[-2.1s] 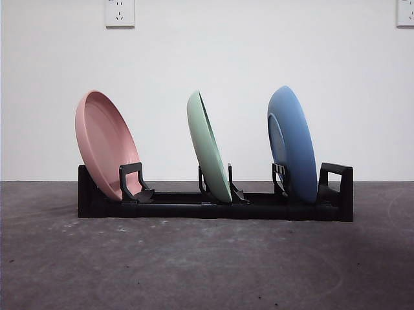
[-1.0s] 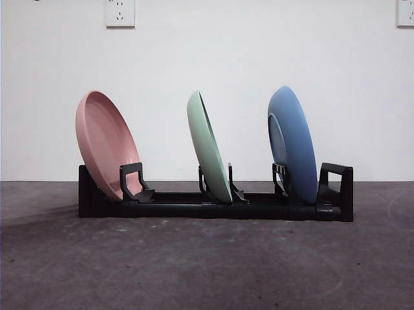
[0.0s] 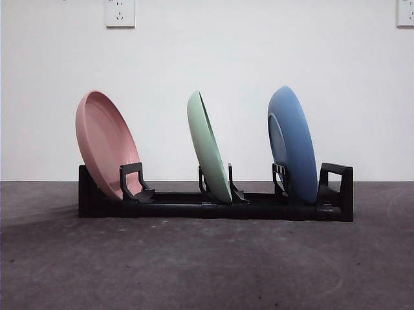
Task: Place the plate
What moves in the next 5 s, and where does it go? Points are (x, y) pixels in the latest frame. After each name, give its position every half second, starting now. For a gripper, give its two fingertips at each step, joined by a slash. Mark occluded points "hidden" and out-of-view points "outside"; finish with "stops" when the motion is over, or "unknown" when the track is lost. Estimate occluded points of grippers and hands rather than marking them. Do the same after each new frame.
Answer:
blue plate: (292, 145) (292, 145) (292, 145) (292, 145) (292, 145) (292, 145) (292, 142) (295, 113) (312, 64) (344, 35) (324, 117)
left gripper: outside (52, 26)/(81, 0) (36, 8)/(65, 0) outside outside outside outside outside outside outside outside
right gripper: outside outside (330, 0)/(364, 36) (294, 18)/(334, 76) (267, 56)/(301, 97) (267, 86)/(288, 107) (272, 94)/(283, 96) (281, 62)/(291, 61) (292, 5)/(303, 3) outside (273, 56)/(299, 41)

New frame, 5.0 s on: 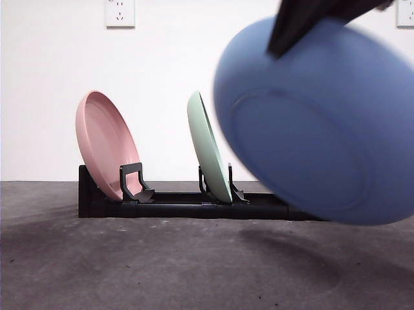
blue plate: (323, 121) (265, 185) (225, 250) (217, 263) stops
pink plate: (109, 146) (109, 146) (109, 146) (109, 146) (109, 146) (109, 146) (108, 146) (107, 147) (105, 145) (91, 101) (98, 46)
left gripper: outside outside outside outside (12, 47)/(72, 0) (42, 62)/(101, 54) (64, 79)/(103, 93) (79, 95)/(90, 101) (84, 91)/(89, 93) (78, 44)/(83, 47) (68, 4)/(73, 7)
right gripper: (273, 56)/(299, 41) (201, 107)/(238, 92) (162, 136)/(208, 121) (302, 27)/(347, 38) outside outside outside outside outside outside outside

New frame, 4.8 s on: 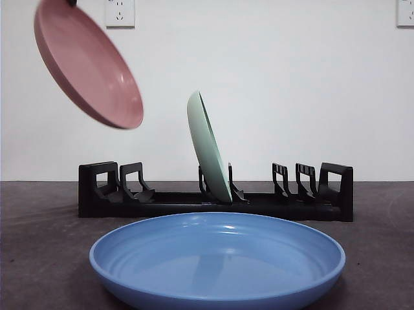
blue plate: (217, 263) (217, 263) (216, 262) (207, 251) (208, 265) stops
pink plate: (89, 62) (115, 18) (175, 27) (158, 219) (202, 248) (206, 251) stops
green plate: (210, 147) (210, 147) (210, 147) (210, 147) (210, 147) (210, 147) (210, 147) (210, 147) (210, 147) (210, 145) (210, 135)
left gripper: (68, 4)/(73, 7) outside outside (133, 23)/(137, 20) (145, 79)/(151, 76) (115, 17)/(121, 10) outside outside outside outside outside
right gripper: outside outside outside outside outside (333, 0)/(364, 14) (269, 0)/(302, 36) (201, 14)/(233, 61) (180, 70)/(206, 102) (189, 91)/(199, 97) (192, 82)/(201, 84)

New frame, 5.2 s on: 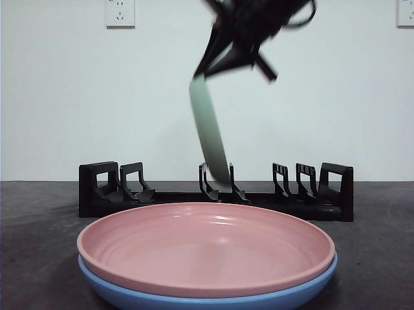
green plate: (210, 131) (243, 55) (233, 36) (246, 170) (206, 242) stops
right gripper: (193, 78)/(201, 79) outside outside (162, 139)/(181, 129) (88, 216)/(138, 191) (124, 94)/(210, 101) (296, 25)/(347, 50) outside outside outside outside

